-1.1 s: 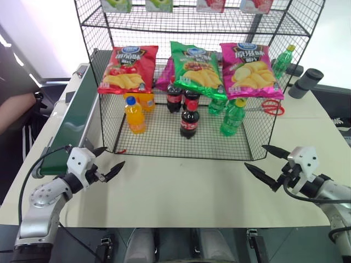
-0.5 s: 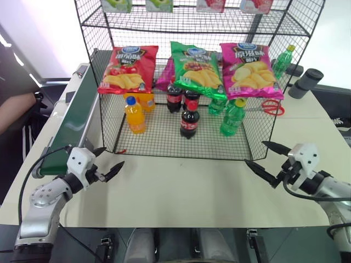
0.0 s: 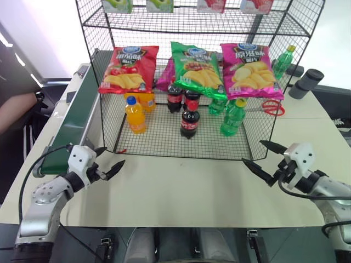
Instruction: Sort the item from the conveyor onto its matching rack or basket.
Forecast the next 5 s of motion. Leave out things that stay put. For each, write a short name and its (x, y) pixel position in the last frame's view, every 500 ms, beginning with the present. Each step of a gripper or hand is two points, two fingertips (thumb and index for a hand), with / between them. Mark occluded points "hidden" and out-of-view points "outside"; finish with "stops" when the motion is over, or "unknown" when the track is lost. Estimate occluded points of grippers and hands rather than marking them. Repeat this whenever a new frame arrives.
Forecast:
cola bottle with red cap: (190, 120) (190, 120) (190, 120) (182, 121) (149, 120) (125, 86) (101, 52) (92, 52) (85, 62) (76, 77) (67, 92)
left gripper: (108, 147)/(125, 160) (110, 146)/(128, 158) (111, 144)/(129, 156) (113, 142)/(130, 155) (111, 143)/(130, 155) (100, 141)/(120, 150) (89, 139)/(111, 145) (63, 138)/(89, 138) (48, 136)/(75, 133) stops
right gripper: (259, 141)/(241, 158) (256, 138)/(237, 155) (252, 136)/(234, 153) (251, 136)/(233, 153) (249, 135)/(231, 151) (242, 131)/(224, 147) (235, 128)/(218, 143) (226, 127)/(210, 141) (218, 128)/(201, 142) (208, 134)/(193, 150) (199, 140)/(185, 158)
human hand: outside (39, 88)/(47, 80) (165, 110)/(180, 113) (177, 107)/(186, 104) (131, 108)/(144, 101) (108, 69)/(121, 64) (85, 31)/(98, 28) outside outside outside outside

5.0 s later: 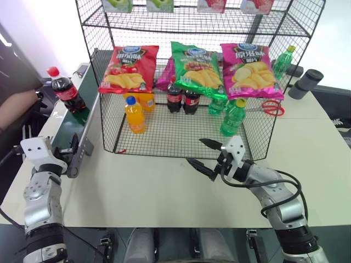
cola bottle with red cap: (67, 92) (62, 104) (59, 115) (56, 125) (114, 144) (168, 155) (178, 156) (185, 146) (199, 123) (190, 120) (190, 120)
left gripper: (49, 136)/(76, 133) (50, 134)/(77, 131) (52, 133)/(81, 129) (54, 131)/(84, 127) (118, 143)/(137, 154) (174, 156)/(182, 177) (182, 158)/(189, 179) (170, 150)/(177, 172) (136, 140)/(152, 157) (130, 141)/(147, 157) (124, 141)/(141, 157)
right gripper: (199, 140)/(185, 158) (195, 141)/(182, 161) (192, 143)/(179, 164) (189, 145)/(177, 167) (188, 143)/(176, 165) (179, 147)/(169, 170) (181, 145)/(171, 163) (187, 136)/(175, 151) (202, 118)/(189, 124) (198, 120)/(185, 125) (217, 126)/(203, 137)

